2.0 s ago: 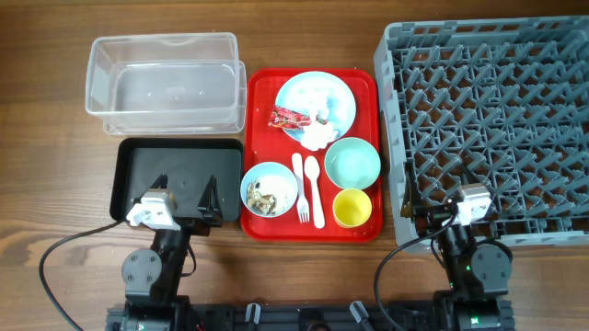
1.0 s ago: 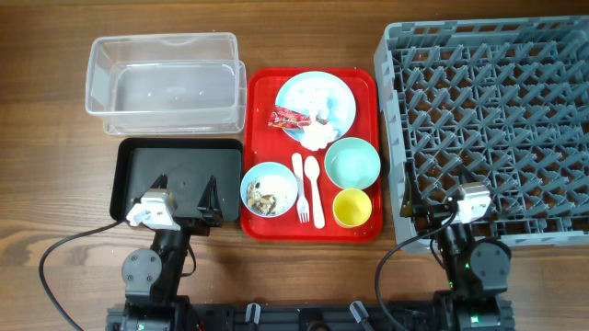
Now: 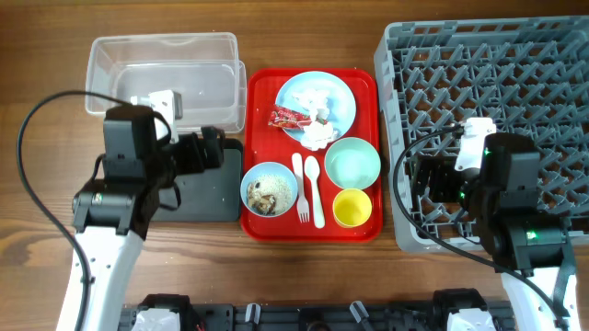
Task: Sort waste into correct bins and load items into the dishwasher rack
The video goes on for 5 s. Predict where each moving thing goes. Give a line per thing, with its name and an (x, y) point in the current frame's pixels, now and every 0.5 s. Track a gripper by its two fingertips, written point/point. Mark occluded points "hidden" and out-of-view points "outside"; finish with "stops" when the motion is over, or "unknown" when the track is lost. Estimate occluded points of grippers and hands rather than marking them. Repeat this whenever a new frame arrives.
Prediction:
crumpled white napkin: (313, 100) (313, 100) (305, 90) (275, 51) hidden (200, 96) stops
red wrapper: (294, 119) (294, 119) hidden (294, 119) (294, 119) (296, 118) (299, 118) (299, 118) (253, 108) (167, 103) (158, 106)
robot's left gripper: (176, 139)/(222, 135) (275, 69)/(317, 78) (316, 108)/(320, 109) (231, 59)/(231, 59) (253, 100)/(281, 100) (268, 126)/(295, 116) (280, 122)/(285, 119) (282, 123)/(282, 123) (238, 70)/(238, 70) (221, 74)/(244, 63) (302, 126)/(329, 131)

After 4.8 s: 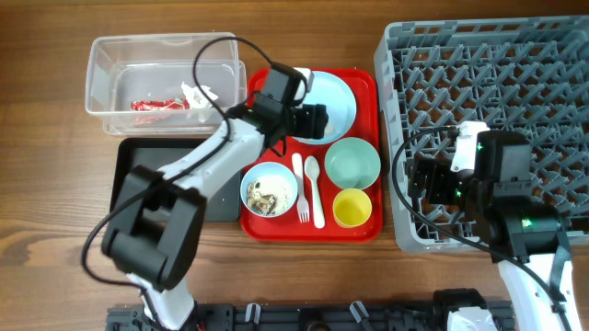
crumpled white napkin: hidden hidden (285, 84) hidden (168, 88) hidden (168, 88) stops
light blue bowl: (269, 189) (269, 189) (269, 189) (269, 189) (258, 183) (232, 168) (212, 166) (195, 166) (187, 159) (189, 157) (207, 160)
rice and food scraps: (268, 196) (268, 196) (268, 196) (268, 196) (257, 189) (229, 173) (203, 176) (190, 192) stops
robot's left gripper: (296, 115)/(328, 120) (316, 129)/(316, 129) (212, 60)/(212, 60) (252, 143)/(279, 142) (294, 189)/(302, 189) (291, 175)/(291, 175) (226, 154)/(226, 154) (195, 160)/(195, 160) (184, 155)/(184, 155) (189, 148)/(189, 148) (236, 142)/(236, 142)

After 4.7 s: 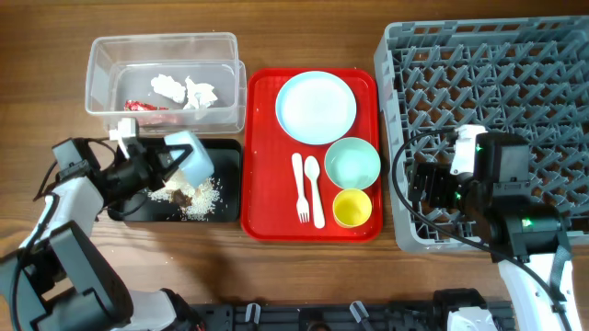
light blue bowl: (190, 157) (218, 162) (246, 167) (273, 172) stops
yellow cup: (352, 208) (351, 208) (350, 208) (349, 209) (338, 171) (337, 145) (341, 140) (339, 138) (454, 135) (580, 169) (558, 184)
robot's left gripper: (191, 148)/(191, 148) (285, 157)/(285, 157) (286, 172)/(307, 179) (333, 206)/(345, 212) (298, 119)/(298, 119) (328, 144)/(328, 144) (330, 144)/(330, 144) (331, 146)/(335, 143) (232, 145)/(253, 138) (205, 143)/(231, 137) (205, 146)/(231, 140)
robot's right gripper: (409, 171)/(457, 173) (409, 170)/(457, 172) (409, 170)/(457, 172) (409, 170)/(457, 172) (381, 157)/(421, 150) (345, 160)/(349, 137) (343, 158)/(345, 140) (343, 152)/(346, 140) (406, 121)/(430, 124) (582, 153)/outside (552, 152)/(580, 190)

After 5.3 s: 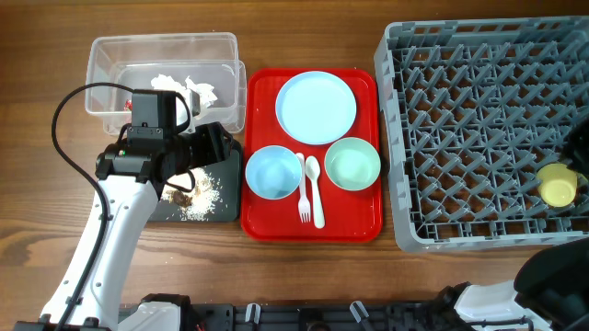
green bowl: (352, 164) (352, 164) (352, 164) (352, 164) (352, 164) (424, 86) (510, 58) (563, 84) (540, 81) (532, 83) (531, 83)
light blue plate: (316, 108) (316, 108) (316, 108) (316, 108) (316, 108) (315, 105) (315, 104) (315, 104) (315, 104) (315, 104) (364, 61)
robot's right gripper: (566, 157)/(570, 162) (558, 186)/(558, 187) (577, 164)/(587, 175) (439, 99)/(463, 100) (350, 152)/(372, 142) (374, 136)/(374, 136) outside (578, 63)/(582, 62) (499, 57)/(534, 51) (335, 95)/(362, 91) (363, 90)/(363, 90)

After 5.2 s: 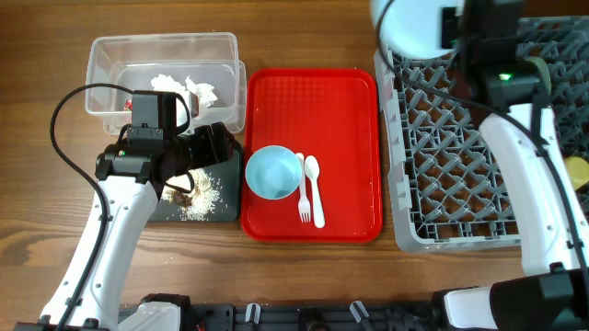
light blue bowl: (273, 172) (273, 172) (273, 172) (302, 134) (375, 40) (475, 42) hidden hidden (426, 85) hidden (426, 85)
light blue plate: (417, 16) (492, 72) stops
white plastic spoon: (315, 190) (315, 190) (315, 190) (317, 190) (322, 189) (322, 189) (322, 189) (322, 189) (337, 177) (398, 127) hidden
robot's left gripper: (198, 149)/(233, 140) (198, 149)/(233, 140) (194, 154)/(230, 144) (172, 172)/(213, 150) stops
robot's right gripper: outside (542, 56)/(542, 56) (442, 61)/(479, 57) (291, 173)/(301, 170) (418, 35)/(419, 34) (486, 43)/(487, 42) (446, 97)/(450, 96) (333, 137)/(355, 135) (323, 190)/(326, 190) (414, 128)/(417, 128) (405, 125)/(425, 125)

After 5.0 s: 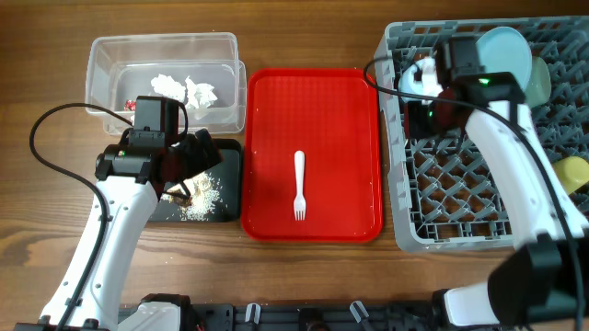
white plastic fork: (299, 186) (299, 186) (371, 136) (406, 141) (408, 149) stops
robot's left gripper: (172, 174)/(213, 152) (172, 174)/(213, 152) (172, 174)/(213, 152) (172, 174)/(213, 152) (184, 183)/(229, 172) (168, 202)/(215, 195) (167, 202)/(214, 195) (167, 203)/(214, 196) (167, 203)/(214, 196) (167, 203)/(214, 196) (155, 189)/(199, 180)
robot's right gripper: (405, 125)/(425, 125) (286, 184)/(308, 180) (340, 149)/(342, 149) (409, 141)/(423, 140) (403, 137)/(429, 139) (401, 175)/(447, 174) (403, 165)/(449, 164) (403, 175)/(451, 162) (414, 172)/(466, 164) stops

